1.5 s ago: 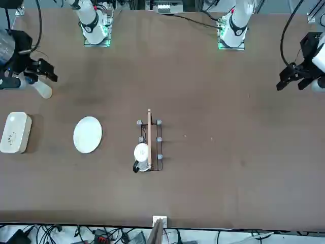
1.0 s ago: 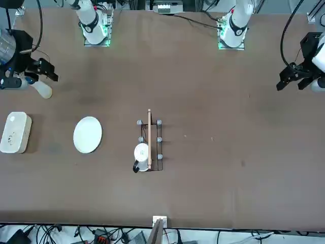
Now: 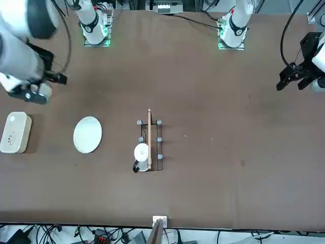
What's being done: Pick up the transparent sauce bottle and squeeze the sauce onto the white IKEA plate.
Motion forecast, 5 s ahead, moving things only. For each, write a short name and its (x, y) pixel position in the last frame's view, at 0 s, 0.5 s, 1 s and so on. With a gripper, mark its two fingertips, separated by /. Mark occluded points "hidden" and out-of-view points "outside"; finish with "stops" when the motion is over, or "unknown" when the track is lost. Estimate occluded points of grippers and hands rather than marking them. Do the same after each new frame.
transparent sauce bottle with blue cap: (40, 86) (40, 86) (40, 86) (40, 86) (40, 86) (40, 86) (39, 86) (39, 86) (37, 87) (36, 89) (34, 105)
left gripper: (66, 82)/(47, 81) (56, 80)/(40, 89) (45, 78)/(33, 97) (43, 76)/(30, 95) (42, 78)/(32, 94) (41, 78)/(32, 93) (40, 76)/(31, 91) (39, 77)/(29, 91) (36, 78)/(28, 89) (35, 82)/(28, 91) (34, 98)/(28, 109)

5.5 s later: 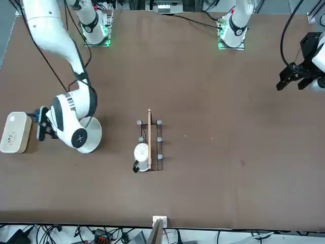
transparent sauce bottle with blue cap: (52, 118) (74, 122) (97, 126) (108, 129) (111, 132) (108, 134) (104, 134) (100, 135) (94, 132) (89, 127) (89, 120)
left gripper: (50, 111)/(47, 124) (74, 116)/(72, 128) (98, 120)/(97, 132) (109, 123)/(110, 135) (112, 125)/(113, 138) (109, 128)/(110, 140) (104, 129)/(106, 140) (99, 129)/(101, 141) (92, 127)/(96, 139) (87, 123)/(92, 134) (85, 116)/(92, 127)

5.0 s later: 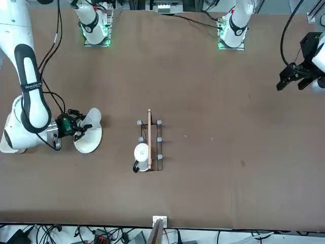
transparent sauce bottle with blue cap: (89, 120) (95, 118) (99, 120) (101, 126) (99, 130) (96, 128) (97, 128) (94, 129) (90, 130) (79, 126) (70, 116)
left gripper: (85, 116)/(92, 127) (92, 114)/(99, 124) (97, 116)/(103, 126) (99, 122)/(104, 132) (95, 126)/(101, 137) (92, 125)/(96, 136) (97, 124)/(99, 135) (94, 124)/(95, 136) (88, 124)/(90, 136) (76, 120)/(77, 132) (66, 109)/(64, 121)

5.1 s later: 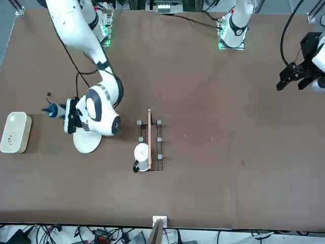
transparent sauce bottle with blue cap: (68, 113) (52, 104) (41, 97) (32, 91) (36, 90) (38, 90) stops
left gripper: (63, 106)/(61, 118) (50, 96)/(45, 108) (40, 89)/(35, 100) (31, 83)/(25, 94) (35, 83)/(28, 92) (36, 82)/(29, 92) (42, 81)/(34, 97) (48, 89)/(38, 105) (54, 98)/(43, 113) (64, 114)/(47, 122) (69, 129)/(52, 128)

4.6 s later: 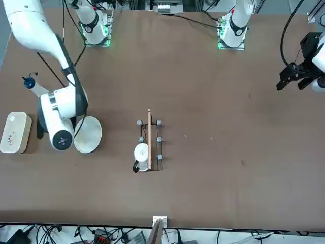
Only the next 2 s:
left gripper: (67, 118)/(49, 123) (70, 132)/(53, 130) (73, 136)/(57, 133) (69, 119)/(63, 127) (62, 99)/(57, 102)

